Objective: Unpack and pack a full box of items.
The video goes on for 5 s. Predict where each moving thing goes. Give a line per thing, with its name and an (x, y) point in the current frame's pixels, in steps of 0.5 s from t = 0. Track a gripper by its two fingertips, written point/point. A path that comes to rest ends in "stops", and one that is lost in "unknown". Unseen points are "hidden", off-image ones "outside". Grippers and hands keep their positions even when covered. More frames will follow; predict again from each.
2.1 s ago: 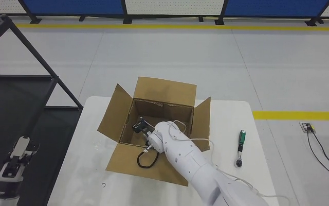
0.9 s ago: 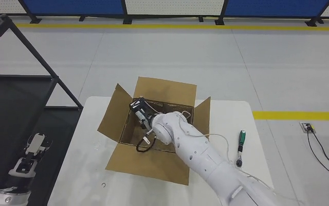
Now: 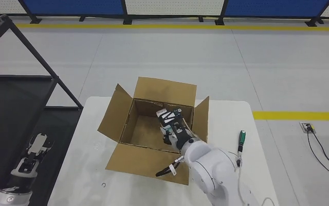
brown cardboard box: (157, 130) (157, 130) (157, 130) (157, 130) (157, 130) (157, 130) (157, 130) (157, 130) (157, 130) (157, 131) (154, 136)
small white bottle: (166, 123) (231, 124) (227, 142) (223, 144) (222, 145) (220, 146) stops
robot's left gripper: (45, 136)/(42, 136) (58, 136)/(58, 136) (64, 133)/(66, 134) (64, 134)/(67, 134) (65, 134)/(67, 134) (63, 134)/(64, 134) (47, 133)/(47, 131) (48, 135)/(49, 133) (46, 137)/(48, 135) (48, 136)/(50, 134) (49, 135)/(52, 133)
robot's right gripper: (162, 128)/(168, 125) (222, 123)/(229, 124) (221, 143)/(227, 144) (219, 145)/(224, 146) (216, 146)/(225, 148) (214, 144)/(229, 148) (214, 140)/(229, 141) (205, 150)/(222, 143) (186, 150)/(206, 143) (191, 146)/(199, 144) (196, 145)/(196, 145)

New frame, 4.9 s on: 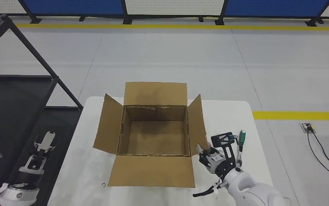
brown cardboard box: (154, 134) (153, 144) (154, 144) (156, 140) (157, 136) stops
robot's left gripper: (49, 136)/(51, 134) (51, 134)/(54, 132) (50, 134)/(53, 132) (50, 135)/(53, 133) (49, 136)/(51, 134) (50, 136)/(53, 134) (52, 136)/(55, 134) (57, 135)/(61, 133) (56, 136)/(61, 134) (55, 137)/(59, 135) (51, 138)/(55, 136)
robot's right gripper: (195, 145)/(196, 145) (198, 146)/(198, 146) (200, 144)/(200, 144) (202, 143)/(202, 143) (203, 142)/(203, 143) (209, 139)/(233, 147) (236, 132)/(263, 143) (230, 135)/(258, 145) (226, 138)/(252, 147) (212, 139)/(240, 142) (209, 142)/(232, 145)

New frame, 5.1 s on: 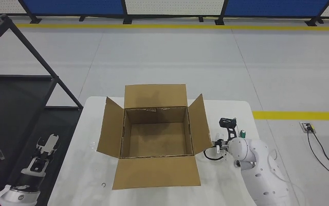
small white bottle: (219, 146) (219, 146) (234, 129) (203, 125) (172, 121) (170, 122) (161, 125) (159, 130) (158, 135) (158, 138) (158, 139)
robot's left gripper: (51, 138)/(55, 136) (49, 138)/(52, 136) (50, 138)/(53, 136) (48, 139)/(51, 137) (46, 141)/(48, 139) (40, 142)/(41, 139) (39, 140)/(41, 137) (31, 145)/(30, 141) (34, 142)/(35, 139) (34, 143)/(35, 139) (38, 141)/(39, 139)
robot's right gripper: (210, 143)/(229, 145) (215, 145)/(223, 146) (229, 127)/(236, 129) (212, 114)/(219, 113) (166, 122)/(173, 118) (163, 122)/(169, 119) (156, 127)/(163, 123) (149, 130)/(154, 125) (154, 138)/(159, 134) (154, 140)/(161, 134) (149, 135)/(161, 125)

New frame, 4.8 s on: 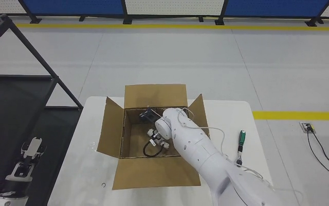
green-handled ratchet wrench: (241, 148) (241, 148) (241, 148) hidden (241, 148) (241, 148) (241, 148) (241, 148) (241, 148) (240, 148) (241, 139)
robot's left gripper: (36, 142)/(37, 139) (43, 140)/(45, 138) (47, 139)/(50, 139) (51, 141)/(55, 140) (63, 139)/(68, 138) (64, 138)/(70, 138) (65, 138)/(71, 139) (63, 139)/(68, 140) stops
robot's right gripper: (151, 139)/(163, 130) (143, 130)/(156, 118) (136, 119)/(159, 105) (182, 102)/(219, 101) (225, 122)/(260, 132) (225, 127)/(257, 138) (230, 143)/(256, 155) (231, 144)/(251, 152) (233, 146)/(247, 151) (234, 146)/(244, 150) (237, 147)/(241, 148)

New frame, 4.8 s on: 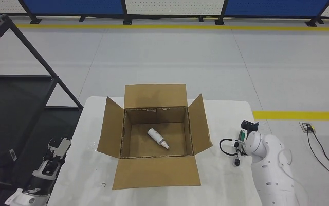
small white bottle: (158, 139) (158, 139) (158, 139) (158, 139) (158, 139) (158, 139) (158, 139) (156, 140) (153, 143) (149, 146) (144, 151)
green-handled ratchet wrench: (240, 148) (243, 125) (225, 101) (189, 103) (173, 115) (167, 125) (162, 132) hidden hidden hidden (167, 136)
robot's left gripper: (62, 139)/(68, 140) (61, 138)/(67, 139) (53, 139)/(56, 140) (42, 141)/(42, 141) (42, 141)/(42, 140) (44, 141)/(44, 140) (39, 143)/(38, 142) (38, 144)/(38, 143) (39, 144)/(39, 143) (41, 144)/(41, 143) (48, 141)/(49, 141)
robot's right gripper: (237, 148)/(241, 149) (240, 132)/(244, 134) (227, 97)/(229, 98) (179, 104)/(181, 104) (171, 118)/(173, 117) (165, 125)/(167, 124) (163, 134)/(164, 132) (165, 139)/(166, 137) (165, 139)/(169, 135) (158, 134)/(164, 128) (144, 120)/(148, 118)

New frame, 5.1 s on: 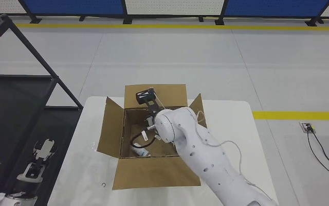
robot's left gripper: (48, 141)/(50, 141) (48, 142)/(50, 142) (77, 136)/(89, 139) (97, 137)/(111, 145) (121, 138)/(137, 151) (131, 140)/(148, 155) (145, 143)/(163, 158) (150, 145)/(169, 159) (146, 147)/(164, 162) (130, 137)/(145, 155) (115, 147)/(126, 173)
robot's right gripper: (149, 119)/(149, 119) (152, 121)/(153, 121) (193, 108)/(194, 108) (205, 120)/(205, 120) (182, 121)/(182, 121) (178, 122)/(178, 122) (174, 122)/(174, 122) (176, 124)/(177, 124) (178, 129)/(178, 129) (175, 117)/(186, 118) (176, 110)/(197, 117)

